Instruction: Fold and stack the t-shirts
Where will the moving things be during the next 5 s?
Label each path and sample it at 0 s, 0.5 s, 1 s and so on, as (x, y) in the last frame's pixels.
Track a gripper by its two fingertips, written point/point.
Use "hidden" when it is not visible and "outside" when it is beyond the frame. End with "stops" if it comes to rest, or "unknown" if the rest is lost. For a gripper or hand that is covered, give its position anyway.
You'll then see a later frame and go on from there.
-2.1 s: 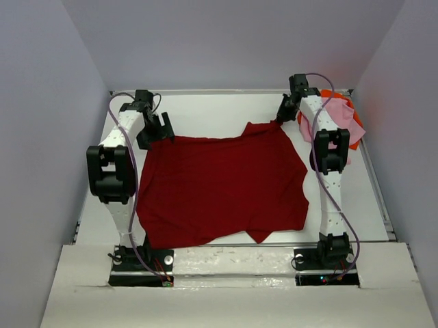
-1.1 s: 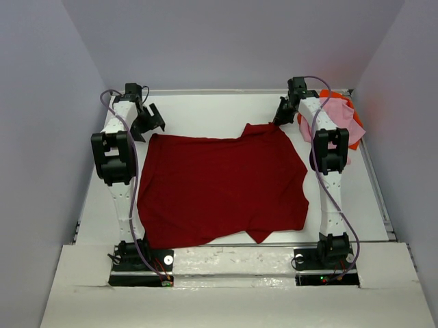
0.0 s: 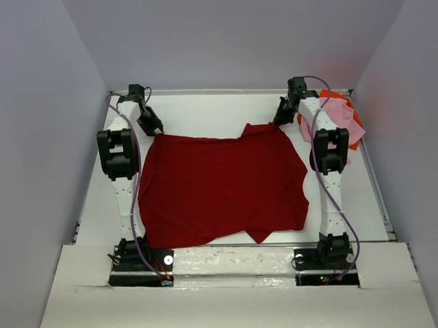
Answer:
dark red t-shirt: (221, 184) (217, 177) (212, 169) (214, 161) (217, 156) (230, 169) (233, 185) (237, 186) (231, 190) (225, 187) (221, 178)
robot's left gripper: (159, 135)/(163, 133) (157, 136)/(157, 136) (135, 117)/(135, 117) (138, 113)/(138, 113) (134, 110)/(134, 110) (109, 122)/(109, 122) (52, 127)/(52, 127) (90, 122)/(90, 122) (142, 135)/(142, 135) (160, 126)/(160, 126) (150, 111)/(150, 111)
robot's right gripper: (274, 124)/(274, 124) (275, 124)/(275, 124) (282, 99)/(282, 99) (290, 94)/(290, 94) (308, 99)/(308, 99) (356, 123)/(356, 123) (424, 112)/(424, 112) (394, 83)/(394, 83) (310, 118)/(310, 118) (291, 112)/(291, 112) (286, 107)/(286, 107)

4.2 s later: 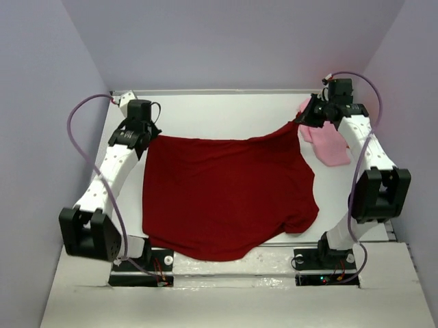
dark red t-shirt: (227, 192) (224, 183) (220, 174) (217, 168) (215, 173) (214, 176) (213, 177) (213, 178) (210, 180) stops
robot's left gripper: (150, 131)/(150, 131) (157, 113)/(157, 113) (150, 113)/(150, 113) (151, 120)/(151, 120) (146, 120)/(146, 120) (148, 129)/(148, 129) (153, 134)/(153, 134) (154, 148)/(154, 148) (139, 150)/(139, 150) (140, 146)/(140, 146) (132, 157)/(149, 143)
robot's right gripper: (297, 120)/(297, 120) (289, 103)/(289, 103) (285, 108)/(285, 108) (287, 108)/(287, 108) (284, 126)/(284, 126) (286, 131)/(286, 131) (283, 146)/(283, 146) (285, 158)/(285, 158) (286, 159)/(286, 159) (286, 160)/(286, 160) (279, 158)/(298, 166)

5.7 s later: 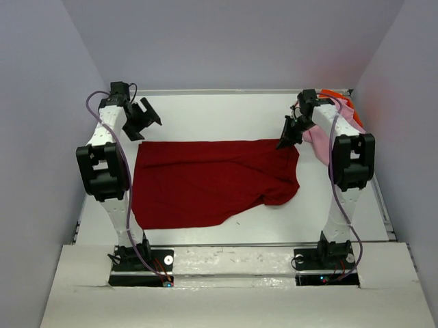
dark red t-shirt: (210, 180) (210, 180) (210, 180) (211, 177) (211, 171) stops
robot's left gripper: (145, 137)/(161, 124) (152, 142)/(168, 130) (153, 150)/(170, 140) (158, 153)/(175, 143) (157, 147)/(173, 136) (158, 144)/(173, 132) stops
robot's right gripper: (277, 148)/(277, 148) (274, 147)/(274, 147) (274, 148)/(274, 148) (274, 145)/(274, 145) (273, 135)/(273, 135) (263, 128)/(271, 133) (250, 139)/(258, 143) (250, 133)/(259, 137) (254, 144)/(263, 147) (259, 148)/(259, 148) (256, 152)/(256, 152)

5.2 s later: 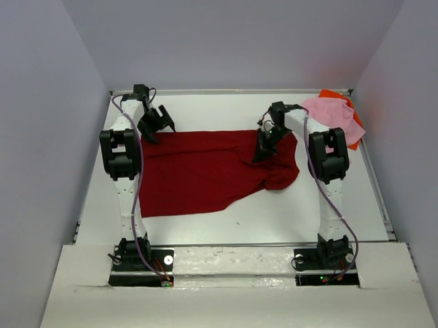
dark red t-shirt: (210, 169) (210, 169) (210, 169) (210, 169) (210, 169) (209, 169) (207, 169) (205, 168) (200, 166) stops
robot's left gripper: (160, 143)/(175, 132) (160, 143)/(176, 132) (178, 135)/(194, 124) (230, 141)/(243, 130) (247, 150)/(261, 141) (242, 147)/(257, 138) (237, 145)/(251, 135) (236, 144)/(250, 134) (228, 140)/(242, 130) (226, 139)/(239, 129) (223, 137)/(236, 126)
robot's right gripper: (253, 163)/(253, 163) (244, 158)/(260, 163) (258, 155)/(276, 161) (265, 175)/(282, 185) (266, 198)/(283, 210) (261, 190)/(277, 201) (267, 175)/(277, 183) (266, 177)/(280, 187) (262, 173)/(275, 182) (267, 169)/(267, 169) (287, 168)/(287, 168)

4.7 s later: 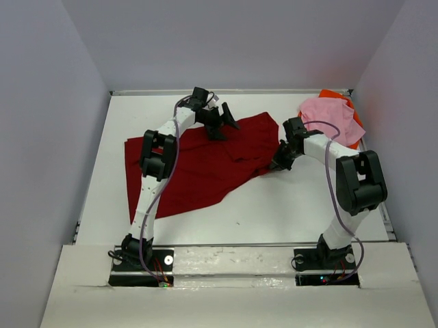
robot's left gripper: (225, 139)/(238, 128) (223, 137)/(236, 126) (219, 135)/(232, 124) (218, 134)/(231, 123) (218, 134)/(230, 123) (218, 134)/(230, 123) (217, 134)/(230, 123) (217, 134)/(229, 123) (216, 134)/(229, 123) (198, 130)/(213, 118) (189, 168)/(204, 152)
robot's right gripper: (270, 170)/(270, 170) (290, 166)/(294, 169) (285, 162)/(299, 172) (274, 169)/(287, 178) (277, 164)/(279, 165) (279, 172)/(279, 172) (293, 169)/(293, 169) (288, 171)/(302, 171) (284, 155)/(303, 157) (285, 149)/(298, 157) (280, 145)/(288, 152)

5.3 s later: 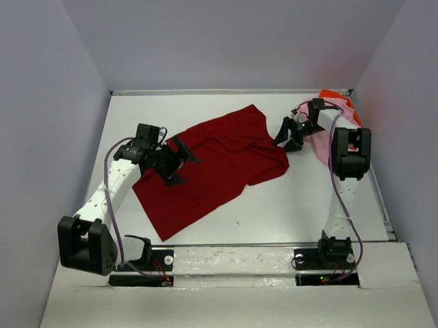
dark red t-shirt: (202, 168) (202, 168) (202, 168) (202, 168) (205, 168) (212, 163) (218, 158) (225, 150) stops
robot's left gripper: (187, 180)/(201, 162) (179, 203)/(194, 184) (164, 230)/(183, 213) (169, 211)/(189, 200) (173, 212)/(194, 204) (175, 195)/(195, 189) (170, 175)/(190, 170) (176, 156)/(196, 152) (181, 146)/(202, 137) (189, 200)/(203, 180) (191, 194)/(201, 171)
robot's right gripper: (272, 145)/(281, 152) (267, 147)/(275, 152) (270, 149)/(273, 151) (270, 149)/(272, 150) (271, 150)/(273, 150) (284, 152)/(285, 153) (286, 160)/(287, 161) (288, 165)/(289, 165) (288, 160)/(288, 160) stops

